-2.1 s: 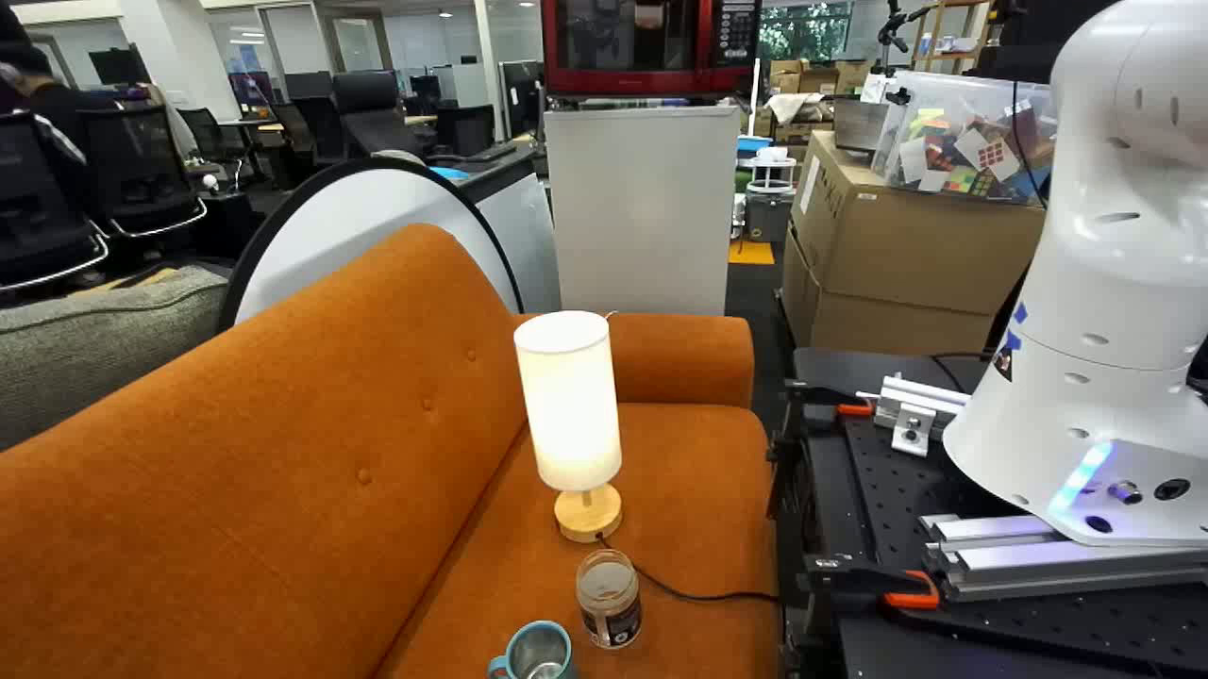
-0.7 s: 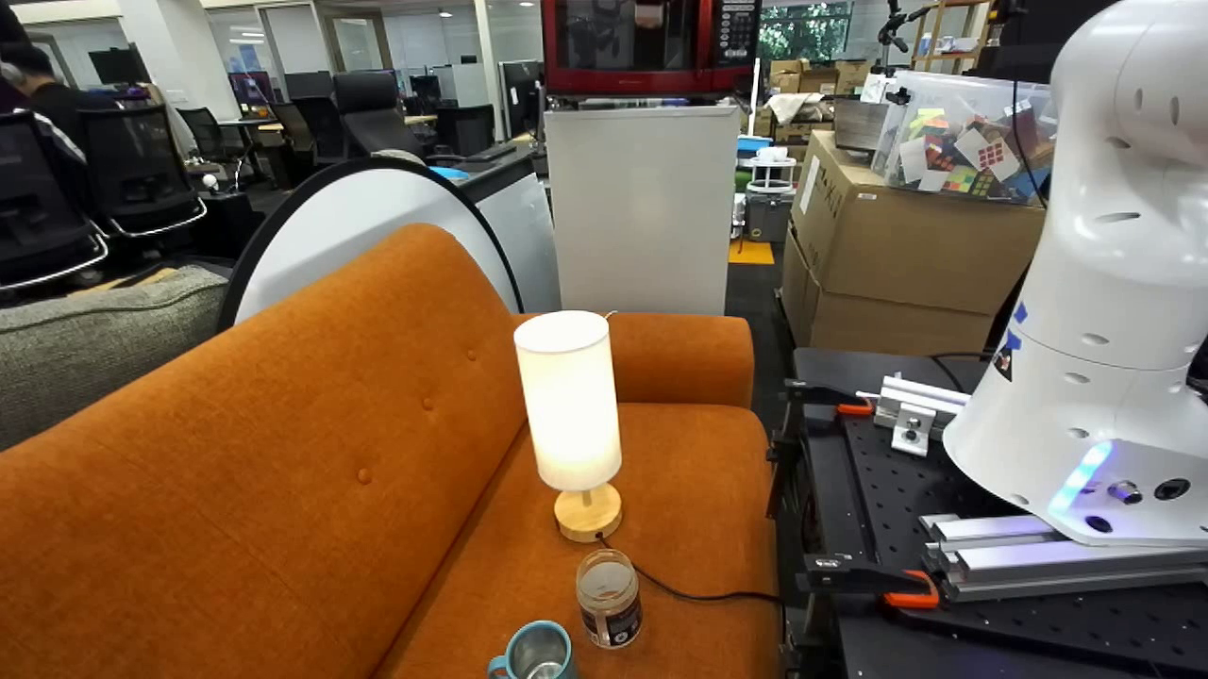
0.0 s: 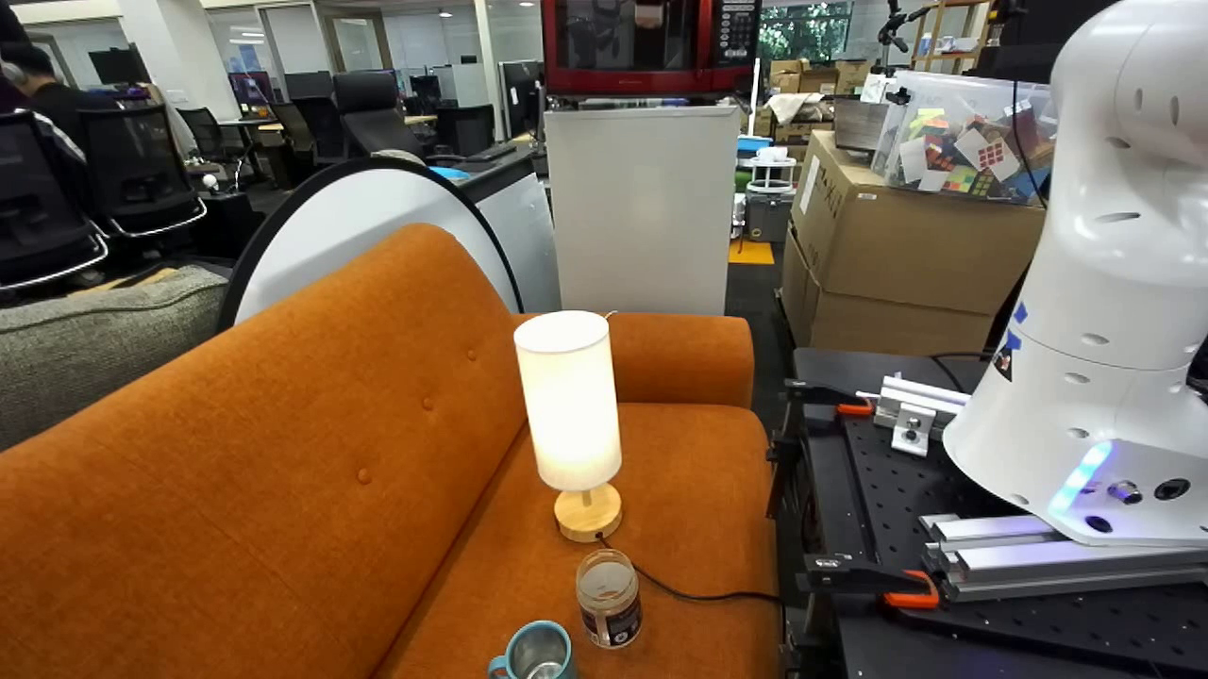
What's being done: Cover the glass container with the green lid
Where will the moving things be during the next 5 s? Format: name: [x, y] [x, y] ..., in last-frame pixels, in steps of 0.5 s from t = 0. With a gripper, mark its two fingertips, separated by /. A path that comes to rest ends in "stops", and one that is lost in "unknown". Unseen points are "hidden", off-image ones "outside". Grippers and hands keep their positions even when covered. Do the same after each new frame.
gripper: [662, 34]/[646, 62] [640, 40]/[623, 73] [598, 128]/[582, 182] [597, 122]/[581, 175] [598, 226]/[583, 285] [617, 366]/[608, 431] [612, 365]/[602, 430] [631, 437]/[627, 507] [666, 532]/[679, 611] [658, 542]/[673, 621] [659, 634]/outside

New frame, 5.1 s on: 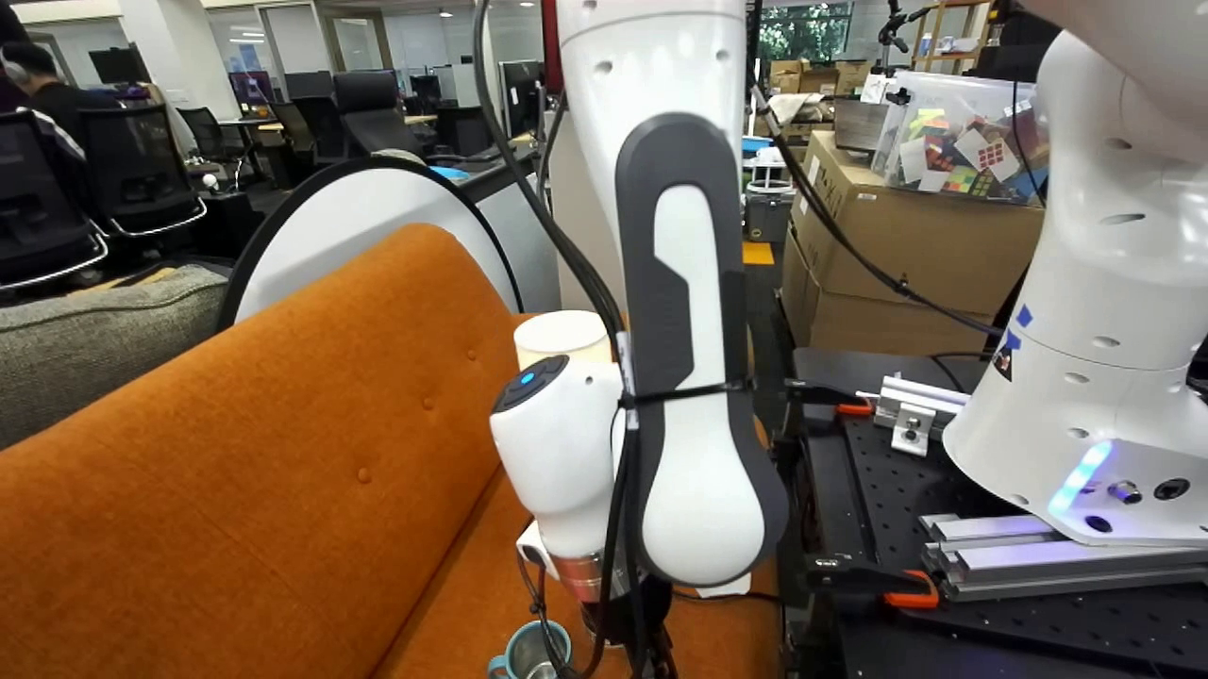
gripper: [659, 646]/outside [652, 662]/outside [645, 671]/outside [640, 677]/outside outside [628, 676]/outside outside outside stops

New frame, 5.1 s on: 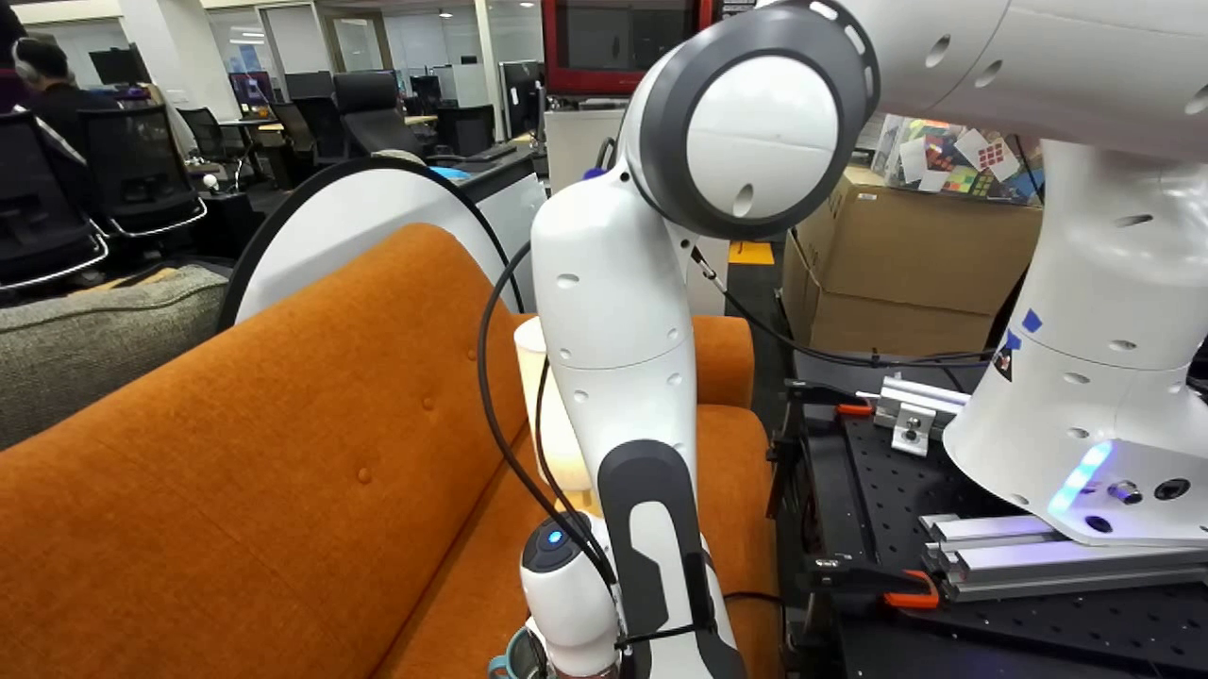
green lid: hidden hidden hidden [566, 598] [576, 559] [589, 533] [599, 554] [602, 563] stops
gripper: outside outside [605, 642]/outside [576, 570]/[564, 638] [572, 502]/[549, 554] [599, 512]/[574, 561] [611, 531]/[585, 581] [614, 538]/[588, 586] stops

